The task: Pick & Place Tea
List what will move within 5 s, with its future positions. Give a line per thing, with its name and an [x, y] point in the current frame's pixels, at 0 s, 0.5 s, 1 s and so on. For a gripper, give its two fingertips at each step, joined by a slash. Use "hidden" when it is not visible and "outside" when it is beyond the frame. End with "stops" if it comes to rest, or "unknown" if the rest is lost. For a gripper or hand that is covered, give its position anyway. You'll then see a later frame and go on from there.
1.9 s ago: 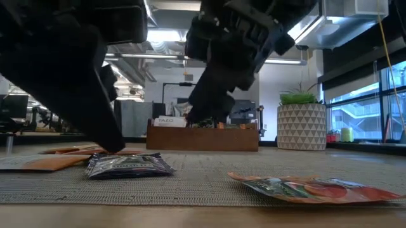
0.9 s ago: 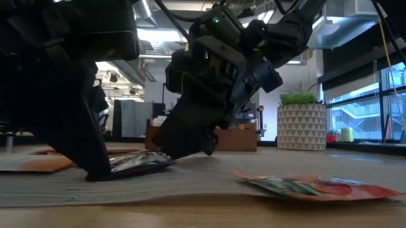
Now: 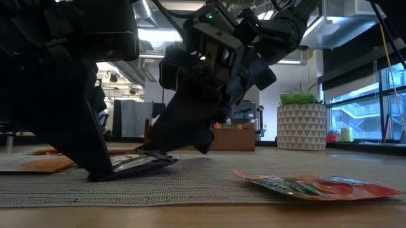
purple tea packet: [133, 166] [133, 166] [133, 167] [135, 167] [140, 167] [145, 167] [144, 160] [144, 163] stops
white and orange tea packet: [30, 163] [30, 163] [30, 163] [32, 163] [36, 163] [41, 162] stops
robot's left gripper: [103, 190]/[103, 191] [104, 190]/[103, 190] [105, 190]/[104, 190] [106, 189]/[106, 189] [122, 179]/[122, 179] [114, 181]/[114, 181] stops
robot's right gripper: [151, 132]/[152, 146] [155, 150]/[156, 151] [154, 145]/[154, 146] [151, 138]/[153, 148] [153, 142]/[155, 149] [156, 147]/[158, 155] [146, 136]/[147, 143] [149, 133]/[151, 152] [153, 139]/[156, 154] [153, 144]/[155, 153] [153, 149]/[154, 150]

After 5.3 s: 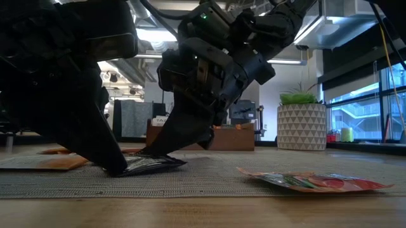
purple tea packet: [144, 165] [167, 106] [204, 70] [201, 106] [200, 117] [200, 129] stops
red fruit-print tea packet: [315, 182] [307, 180] [304, 180] stops
robot's left gripper: [117, 178]/[117, 178] [132, 115]/[132, 114] [159, 49]/[159, 48] [169, 65]/[169, 64] [168, 65]/[169, 64] [166, 67]/[167, 67] [147, 90]/[147, 90] [180, 111]/[180, 111] [224, 155]/[225, 154] [230, 106]/[231, 104] [270, 46]/[271, 43]
robot's right gripper: [154, 149]/[154, 150] [160, 83]/[160, 83] [210, 58]/[210, 58] [208, 93]/[208, 93] [206, 104]/[206, 104] [206, 116]/[206, 116] [199, 71]/[200, 74] [231, 79]/[228, 86] [276, 76]/[267, 83] [346, 109]/[332, 114] [333, 96]/[319, 103]

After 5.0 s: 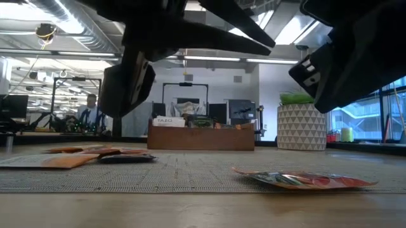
red fruit-print tea packet: [304, 180] [304, 180] [304, 180] [300, 180] [293, 181] [290, 181] [294, 177] [294, 177] [295, 177] stops
white and orange tea packet: [43, 161] [43, 161] [43, 161] [41, 161] [37, 161] [35, 161] [35, 161] [36, 161] stops
robot's left gripper: [270, 46]/[271, 43] [265, 54]/[268, 48] [256, 78]/[278, 39] [249, 95]/[276, 52] [250, 94]/[275, 53] [224, 129]/[255, 89] [209, 158]/[241, 123] [214, 177]/[246, 143] [234, 167]/[256, 141] [238, 163]/[248, 152] [235, 165]/[236, 165]
robot's right gripper: [333, 96]/[319, 103] [334, 102]/[318, 108] [326, 142]/[311, 145] [338, 163]/[322, 164] [327, 158]/[312, 161] [335, 192]/[319, 191] [336, 195]/[320, 193] [334, 193]/[319, 192] stops

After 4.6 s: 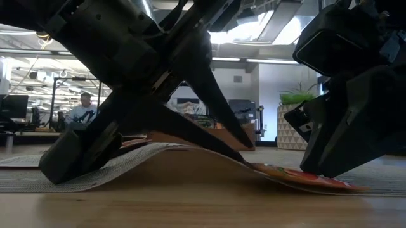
red fruit-print tea packet: [298, 177] [298, 175] [307, 173] [311, 106] [315, 39] [307, 20] [330, 2] hidden [322, 10] [274, 32] [238, 80]
robot's left gripper: [239, 161]/[246, 153] [236, 164]/[236, 164] [243, 153]/[243, 153] [262, 67]/[262, 67] [263, 13]/[263, 13] outside outside outside outside [214, 20]/[220, 13] [183, 35]/[187, 29]
robot's right gripper: [333, 191]/[318, 191] [329, 180]/[314, 181] [328, 135]/[316, 139] [305, 74]/[295, 82] outside/[304, 22] outside/[275, 3] outside outside outside [262, 21]/[262, 21] [233, 73]/[233, 74]

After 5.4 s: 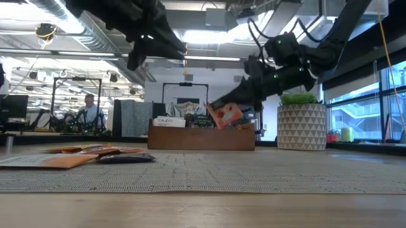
red fruit-print tea packet: [225, 114] [229, 124] [229, 127] [229, 130] stops
robot's left gripper: [183, 56]/[186, 50] [184, 60]/[187, 55] [184, 60]/[186, 54] [163, 67]/[165, 60] [66, 103]/[74, 95] [17, 132]/[30, 126] [2, 134]/[17, 128] outside/[15, 128] [6, 133]/[20, 127] [23, 128]/[36, 121] [3, 135]/[18, 128]
robot's right gripper: [222, 102]/[222, 102] [225, 110]/[225, 111] [226, 85]/[228, 90] [231, 62]/[225, 72] [229, 65]/[224, 77] [161, 92]/[160, 103] [89, 115]/[92, 129] [69, 128]/[75, 141] [88, 161]/[93, 167] [89, 165]/[95, 170] [90, 165]/[95, 170]

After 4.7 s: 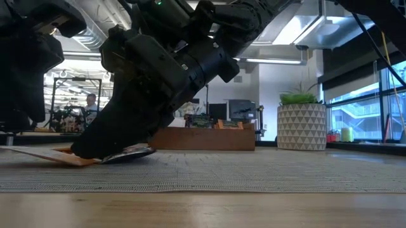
purple tea packet: [200, 130] [200, 130] [200, 130] [195, 130] [189, 129] [189, 129] [189, 129] [191, 129] stops
red fruit-print tea packet: [230, 132] [230, 132] [230, 132] [224, 132] [218, 132] [218, 132] [218, 132] [219, 132] [222, 132] stops
white and orange tea packet: [44, 155] [44, 155] [44, 155] [44, 154] [43, 153] [47, 144] [109, 75] [169, 66] [173, 57] [178, 47] [168, 51]
grey woven placemat: [204, 169] [204, 169] [204, 169] [201, 168] [197, 167] [197, 167] [197, 167] [200, 168] [200, 173] [199, 177] [199, 177]
robot's left gripper: [28, 128]/[40, 121] outside/[19, 128] outside/[22, 145] [9, 161]/[40, 146] [17, 157]/[29, 151] [31, 144]/[31, 144] [97, 72]/[97, 72] [159, 61]/[159, 61] [169, 61]/[169, 61] [167, 43]/[167, 43] [155, 49]/[155, 49]
robot's right gripper: [90, 165]/[95, 170] [90, 165]/[95, 170] [90, 165]/[95, 170] [91, 166]/[96, 171] [91, 166]/[96, 171] [99, 143]/[103, 150] [243, 141]/[235, 145] [281, 167]/[276, 166] [270, 159]/[268, 161] [252, 38]/[245, 49] [200, 18]/[201, 31]

